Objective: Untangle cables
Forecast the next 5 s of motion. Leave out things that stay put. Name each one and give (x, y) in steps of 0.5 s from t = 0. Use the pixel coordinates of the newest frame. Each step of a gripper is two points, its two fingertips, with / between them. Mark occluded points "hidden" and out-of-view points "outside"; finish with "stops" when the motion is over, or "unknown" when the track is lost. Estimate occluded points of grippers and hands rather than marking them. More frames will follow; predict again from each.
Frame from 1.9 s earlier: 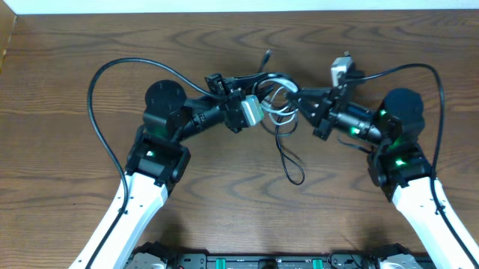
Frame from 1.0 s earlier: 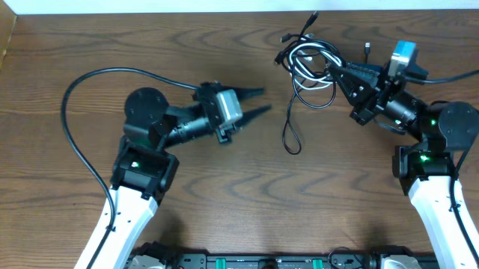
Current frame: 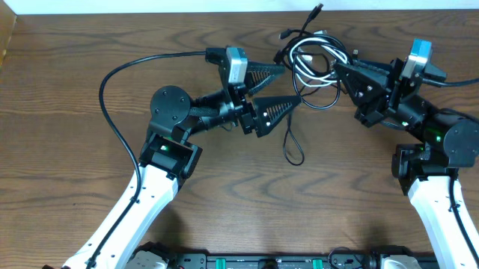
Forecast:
black cable: (310, 73) (300, 79) (296, 83) (293, 86) (291, 101) (288, 111) (286, 111) stops
white cable: (316, 61) (305, 66) (302, 71) (301, 78) (294, 87) (290, 90) (291, 92) (293, 97) (294, 102) (295, 107) (292, 107)
robot's left gripper: (284, 69)/(299, 97) (287, 68)/(302, 86) (288, 67)/(295, 75) (290, 69)/(291, 70) (289, 88)/(289, 90) (282, 85)/(282, 86) (290, 97)/(291, 99) (286, 90)/(287, 92) (283, 87)/(283, 88) (282, 87)/(282, 89) (277, 84)/(278, 85)
robot's right gripper: (336, 64)/(336, 64) (323, 70)/(323, 70) (320, 71)/(320, 71) (317, 72)/(320, 66) (319, 85)/(332, 58) (313, 95)/(325, 68) (302, 101)/(313, 74) (295, 98)/(299, 87) (304, 94)/(304, 94) (326, 91)/(326, 91) (330, 89)/(342, 81)

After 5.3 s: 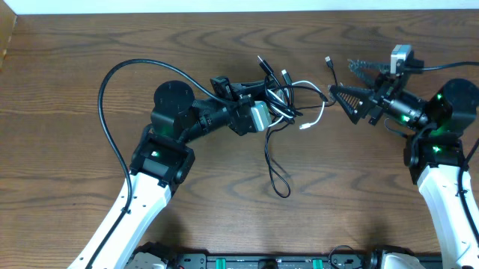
black cable: (283, 112) (286, 120) (287, 128) (287, 126) (287, 126) (286, 124) (285, 122) (282, 117) (284, 135) (285, 140) (285, 142)
white cable: (289, 106) (294, 120) (292, 132) (291, 130) (290, 129) (290, 126) (292, 122) (284, 117) (286, 139) (288, 146) (289, 148)
robot's left gripper: (274, 83)/(274, 85) (281, 98)/(282, 100) (285, 107)/(285, 109) (283, 102)/(283, 104) (282, 101)/(282, 103) (281, 101)/(281, 102) (276, 97)/(277, 99) (268, 91)/(268, 93) (276, 116)/(276, 118) (278, 118)/(278, 120) (281, 122)/(281, 124)
robot's right gripper: (332, 87)/(349, 66) (324, 84)/(332, 63) (303, 96)/(303, 81) (292, 105)/(291, 96) (284, 109)/(283, 103) (284, 102)/(284, 102) (307, 91)/(307, 91) (317, 89)/(318, 85) (321, 81)/(324, 70) (290, 97)/(291, 85) (270, 103)/(272, 95)

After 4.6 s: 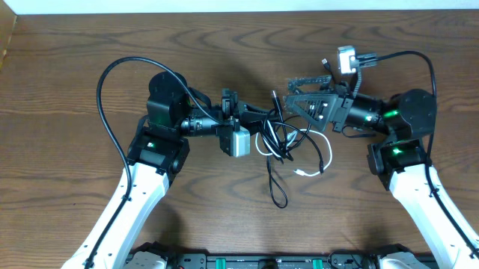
black cable: (285, 140) (285, 142) (285, 136) (282, 129) (283, 132) (284, 141) (284, 151) (284, 149) (283, 147) (282, 145) (283, 137)
white cable: (288, 146) (290, 148) (288, 139) (289, 129) (289, 133) (291, 146) (292, 158) (291, 155) (290, 151) (290, 146) (288, 134)
robot's left gripper: (278, 119)/(278, 120) (281, 122)/(281, 124) (277, 107)/(277, 108) (273, 98)/(273, 100) (276, 108)/(276, 110) (279, 122)/(279, 123) (281, 130)/(281, 132) (281, 127)/(281, 129) (280, 122)/(280, 124) (280, 117)/(280, 119) (276, 105)/(276, 106)
robot's right gripper: (287, 99)/(288, 87) (270, 102)/(272, 95) (271, 98)/(273, 94) (303, 87)/(306, 87) (295, 89)/(301, 81) (311, 77)/(318, 67) (290, 95)/(293, 80) (276, 110)/(276, 92) (270, 110)/(269, 105) (272, 104)/(272, 104) (301, 93)/(301, 93)

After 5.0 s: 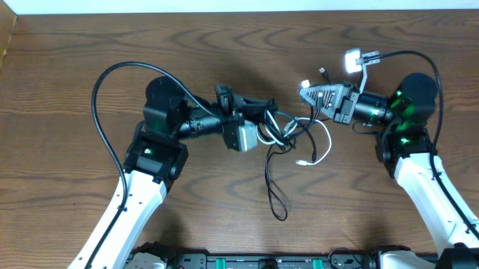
black cable: (283, 137) (267, 103) (259, 97) (248, 88) (245, 87) (247, 87) (252, 89) (251, 87) (246, 85) (241, 87) (231, 79)
white cable: (288, 134) (271, 103) (258, 95) (242, 87) (237, 85) (241, 84) (251, 82) (250, 82) (245, 81) (240, 84) (225, 66)
robot's left gripper: (276, 105)/(276, 106) (255, 70)/(256, 71) (240, 74)/(241, 75) (219, 72)/(220, 72) (216, 73)/(218, 73) (218, 74)/(219, 74) (235, 80)/(237, 80) (232, 78)/(234, 77) (227, 76)/(228, 75) (215, 71)/(216, 71) (209, 70)/(210, 69)
robot's right gripper: (301, 93)/(301, 93) (300, 94)/(306, 91) (304, 83)/(315, 77) (300, 84)/(310, 85) (260, 111)/(268, 105) (251, 107)/(257, 103) (253, 99)/(261, 96) (257, 101)/(257, 101) (246, 120)/(246, 120) (244, 150)/(244, 150) (242, 153)/(242, 152)

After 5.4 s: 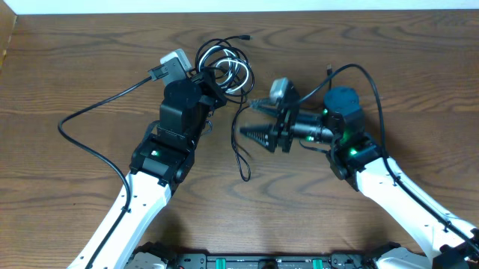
black cable: (231, 79) (239, 80) (247, 82) (248, 82) (241, 80) (236, 76) (232, 72) (228, 69) (241, 82) (244, 84) (247, 86)
white cable: (226, 69) (236, 70) (245, 72) (246, 72) (238, 68) (232, 64) (228, 60) (225, 56) (242, 71) (246, 73) (249, 76)
robot's left gripper: (209, 69)/(210, 68) (220, 67)/(222, 67) (230, 69)/(231, 68) (234, 70)/(236, 70) (221, 66)/(223, 66) (215, 64)/(217, 64) (207, 56)/(209, 55) (209, 56)/(210, 56) (226, 67)/(228, 67) (230, 68)/(232, 68) (236, 71)/(237, 71)
robot's right gripper: (243, 126)/(252, 106) (252, 99)/(272, 87) (258, 92)/(273, 86) (265, 88)/(265, 88) (252, 100)/(252, 100) (242, 131)/(242, 131) (245, 135)/(245, 135) (240, 120)/(249, 107) (249, 91)/(264, 83) (258, 86)/(259, 86) (258, 85)/(258, 85)

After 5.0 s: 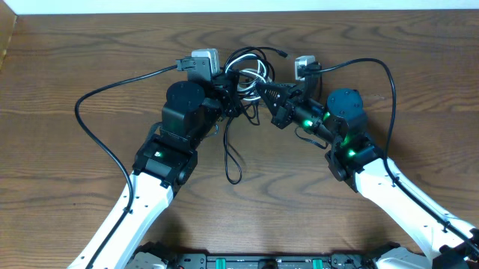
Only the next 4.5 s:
black cable: (247, 86) (243, 82) (244, 79) (238, 72) (229, 65) (237, 75) (248, 90) (254, 100) (266, 95) (277, 90)
white cable: (249, 76) (243, 71) (241, 75) (235, 81) (228, 67) (238, 69) (250, 83) (257, 93) (269, 87) (281, 79)
robot's left gripper: (236, 71)/(237, 71) (231, 69)/(232, 68) (227, 66)/(229, 66) (218, 58)/(220, 58) (205, 51)/(207, 50) (217, 54)/(218, 54) (236, 69)/(237, 69) (247, 76)/(248, 77) (250, 79)/(253, 81) (239, 71)/(267, 92)
robot's right gripper: (258, 85)/(258, 85) (254, 88)/(254, 88) (236, 124)/(236, 124) (238, 147)/(238, 147) (238, 140)/(245, 117) (261, 98)/(277, 81) (267, 96)/(282, 66) (267, 100)/(279, 71) (272, 88)/(272, 88) (288, 73)/(288, 73)

